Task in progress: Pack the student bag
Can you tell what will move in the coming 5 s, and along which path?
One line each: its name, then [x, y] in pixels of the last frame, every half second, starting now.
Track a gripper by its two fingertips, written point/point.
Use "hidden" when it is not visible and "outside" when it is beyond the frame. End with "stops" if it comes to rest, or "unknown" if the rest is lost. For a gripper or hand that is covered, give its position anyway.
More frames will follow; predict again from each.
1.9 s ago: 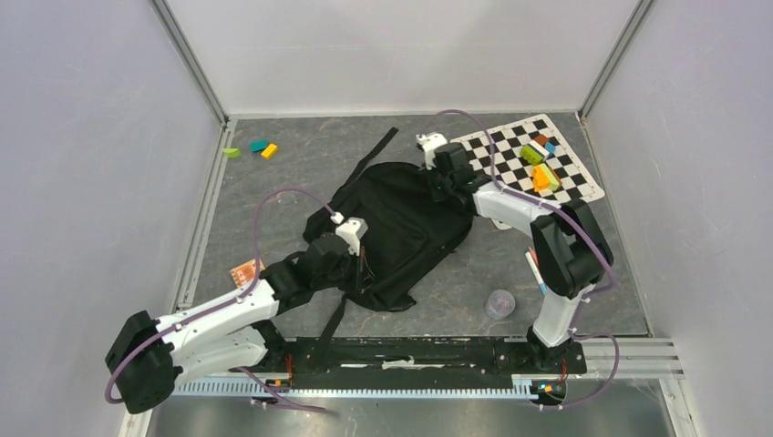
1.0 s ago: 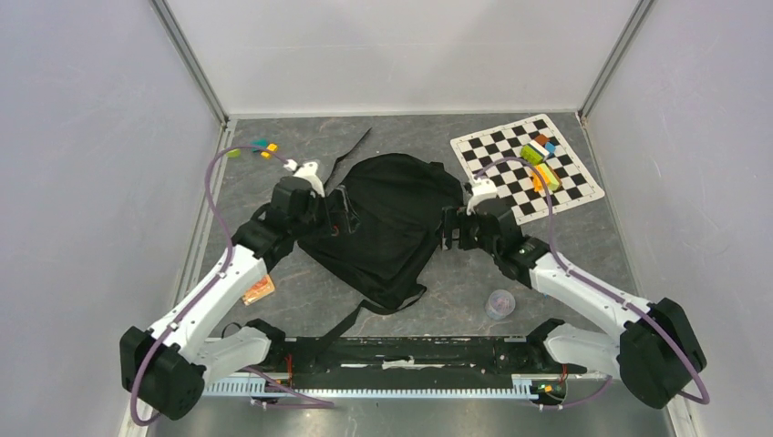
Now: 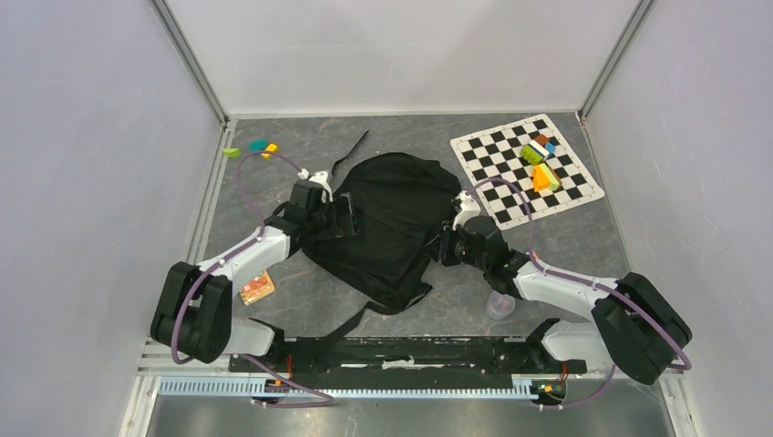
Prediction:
robot's left gripper: [330, 229]/[359, 227] [347, 255]/[377, 259] [332, 212]/[361, 208] [348, 219]/[365, 218] [354, 217]/[360, 216] [358, 216]/[358, 216] [358, 217]/[358, 217] [356, 215]/[356, 215] [357, 213]/[357, 213] [341, 204]/[368, 208] [341, 205]/[370, 212]
robot's right gripper: [424, 248]/[426, 247] [448, 206]/[457, 204] [438, 195]/[463, 185] [386, 232]/[403, 224] [362, 231]/[373, 226] [362, 222]/[369, 220] [375, 222]/[375, 222] [426, 225]/[426, 225] [453, 219]/[453, 219] [437, 226]/[467, 207] [412, 221]/[431, 196]

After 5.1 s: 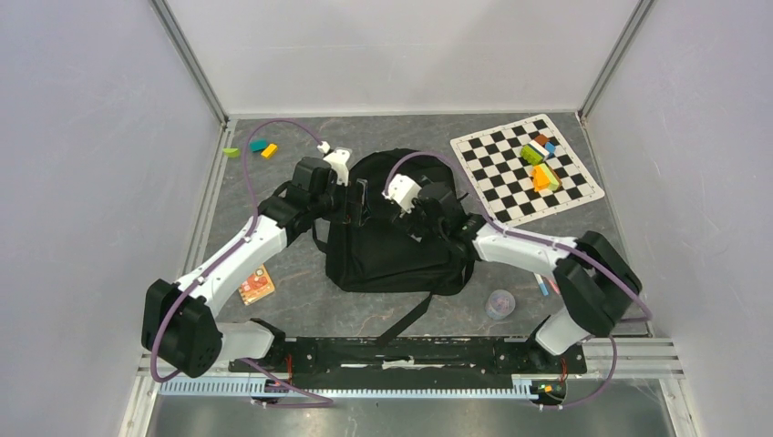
black backpack: [395, 225] [395, 225] [395, 226] [395, 225] [396, 223] [399, 224] [405, 226] [411, 228] [423, 230] stops
robot's left gripper: [341, 206]/[369, 213] [358, 220]/[386, 231] [391, 223]/[409, 247] [388, 214]/[403, 242] [395, 230]/[399, 238] [379, 224]/[394, 247] [347, 221]/[378, 229] [345, 258]/[370, 256] [361, 215]/[361, 215] [355, 194]/[384, 198] [355, 237]/[382, 239]
robot's right gripper: [411, 219]/[428, 195] [413, 187]/[413, 187] [412, 196]/[412, 196] [415, 199]/[415, 199] [419, 199]/[419, 199] [417, 199]/[417, 199] [428, 184]/[428, 184] [418, 199]/[418, 199] [429, 216]/[429, 216] [454, 227]/[454, 227] [451, 237]/[465, 231]

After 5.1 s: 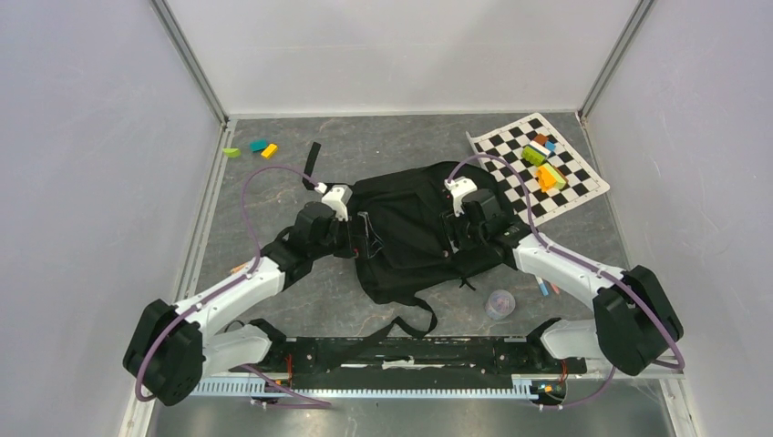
black backpack: [426, 231] [421, 233] [419, 234] [417, 235] [414, 236] [411, 236] stops
robot's left gripper: [355, 240]/[382, 242] [353, 245]/[378, 248] [359, 248]/[371, 249] [360, 249]/[371, 250] [352, 239]/[381, 244] [346, 228]/[379, 233] [356, 213]/[390, 219] [369, 224]/[400, 232] [376, 227]/[396, 235] [381, 222]/[381, 222] [381, 223]/[409, 238]
robot's right gripper: [448, 239]/[465, 230] [430, 245]/[457, 231] [428, 241]/[455, 229] [414, 246]/[439, 234] [404, 248]/[426, 237] [402, 249]/[424, 238] [402, 250]/[424, 239] [401, 251]/[424, 239] [404, 251]/[428, 239] [426, 243]/[453, 235] [427, 243]/[455, 234]

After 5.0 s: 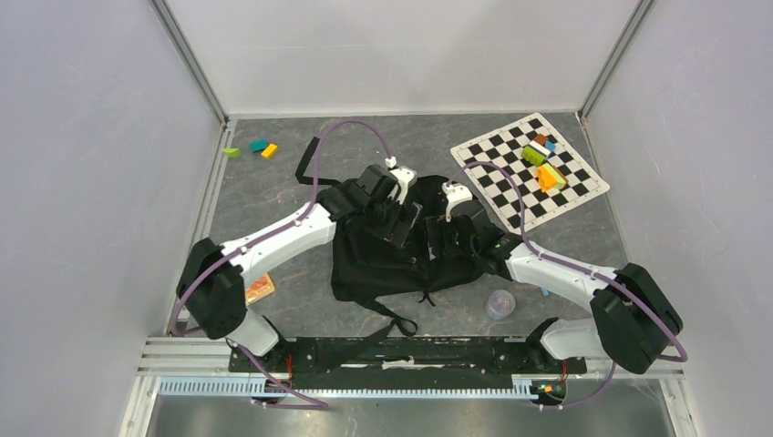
small clear round container: [500, 304] [500, 304] [500, 304] [500, 304] [500, 304] hidden hidden [469, 237] [440, 228] [411, 227] [409, 235]
robot's left gripper: [381, 223]/[409, 238] [377, 223]/[404, 242] [383, 227]/[383, 227] stops
robot's right gripper: [427, 243]/[455, 234] [427, 243]/[456, 234] [429, 240]/[459, 232] [432, 235]/[463, 225] [459, 229]/[494, 219] [486, 298]/[520, 293] [485, 305]/[511, 302] [482, 276]/[505, 272] [428, 221]/[448, 214] [406, 228]/[425, 221] [392, 239]/[410, 232]

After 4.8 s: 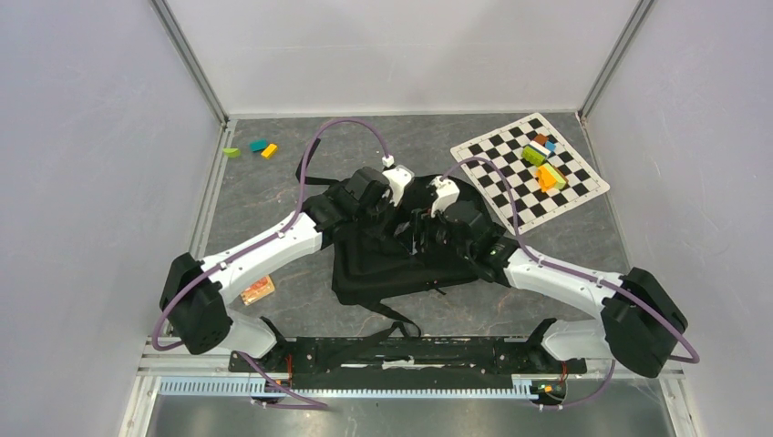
small clear round container: [409, 234] [408, 236] [407, 238] [403, 240] [396, 241] [396, 241] hidden hidden [382, 241] stops
robot's right gripper: [399, 235]/[417, 229] [397, 238]/[423, 230] [406, 233]/[431, 225] [389, 243]/[406, 236] [384, 242]/[409, 233] [395, 240]/[414, 234] [379, 236]/[384, 234] [379, 241]/[393, 234] [462, 227]/[494, 221] [512, 262]/[540, 264] [514, 264]/[538, 266]

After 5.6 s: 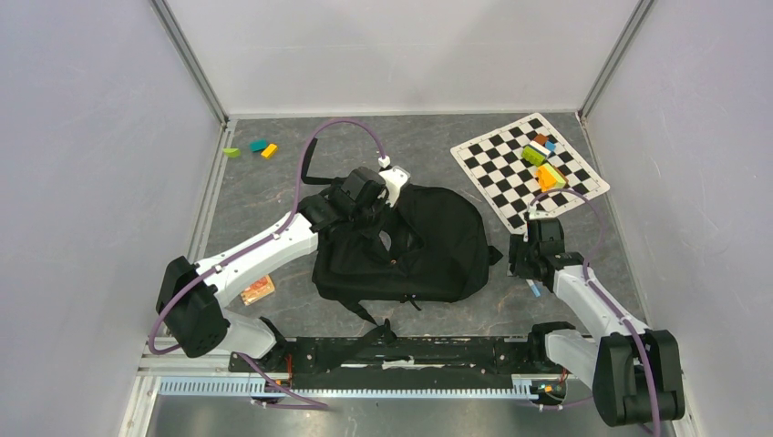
white marker with blue cap: [527, 275] [523, 276] [518, 275] [503, 264] [447, 247] [409, 247] [402, 237] [394, 227] [392, 229] [388, 236] [388, 239]
robot's right gripper: [510, 268]/[529, 270] [511, 270]/[524, 271] [518, 271]/[518, 271] [516, 252]/[516, 252] [438, 244]/[438, 244] [407, 239]/[407, 239] [390, 218]/[390, 218] [394, 214]/[394, 214] [387, 221]/[387, 221] [384, 223]/[390, 222] [393, 228]/[408, 224]

